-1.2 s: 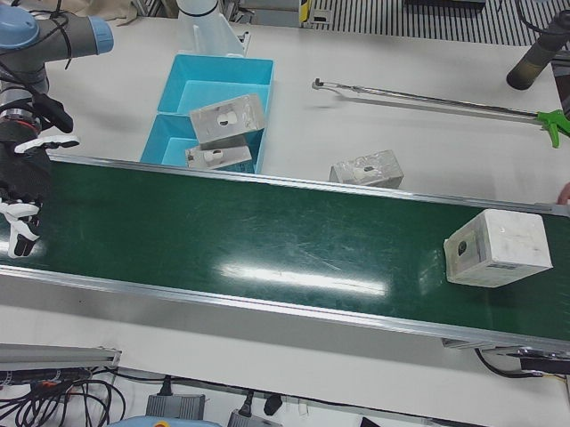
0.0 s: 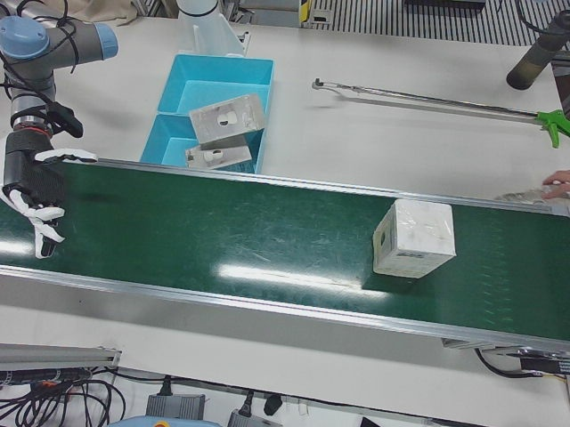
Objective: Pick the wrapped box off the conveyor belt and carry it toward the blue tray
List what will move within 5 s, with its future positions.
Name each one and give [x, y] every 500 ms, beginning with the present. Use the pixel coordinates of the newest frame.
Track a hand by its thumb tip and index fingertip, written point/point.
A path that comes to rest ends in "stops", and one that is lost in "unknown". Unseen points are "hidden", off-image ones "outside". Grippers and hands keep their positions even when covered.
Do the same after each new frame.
white wrapped box: [413, 238] [381, 234] [348, 230] [313, 226] [278, 223] [244, 219] [212, 215] [181, 212] [151, 208] [120, 205] [111, 193]
left five-fingered robot hand: [96, 158]/[64, 213] [71, 148]/[37, 206] [46, 137]/[11, 199] [54, 149]/[15, 215] [82, 161]/[44, 230] [104, 161]/[68, 233] [107, 161]/[73, 231] [110, 161]/[77, 230] [112, 162]/[77, 233] [115, 164]/[78, 236] [110, 161]/[81, 215]

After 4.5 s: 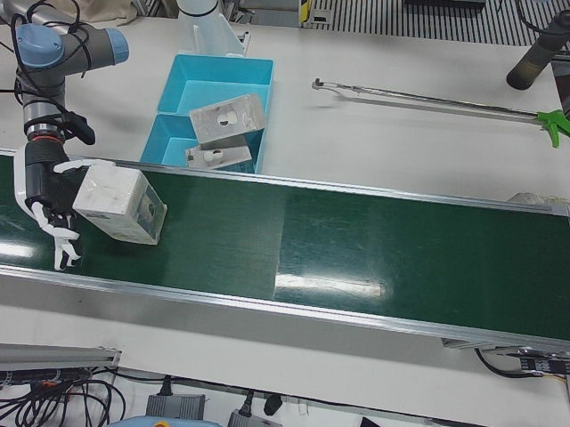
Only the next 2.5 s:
white wrapped box: [120, 205] [111, 193] [102, 181] [133, 155] [165, 129] [191, 108]
left five-fingered robot hand: [115, 164]/[78, 236] [110, 161]/[81, 215] [104, 159]/[83, 195] [129, 126]/[116, 167] [154, 93]/[149, 139] [175, 66]/[175, 117]
human hand on the right: outside outside [558, 202]/[553, 196] [549, 199]/[543, 193] [541, 196]/[532, 189] [534, 193]/[524, 187]

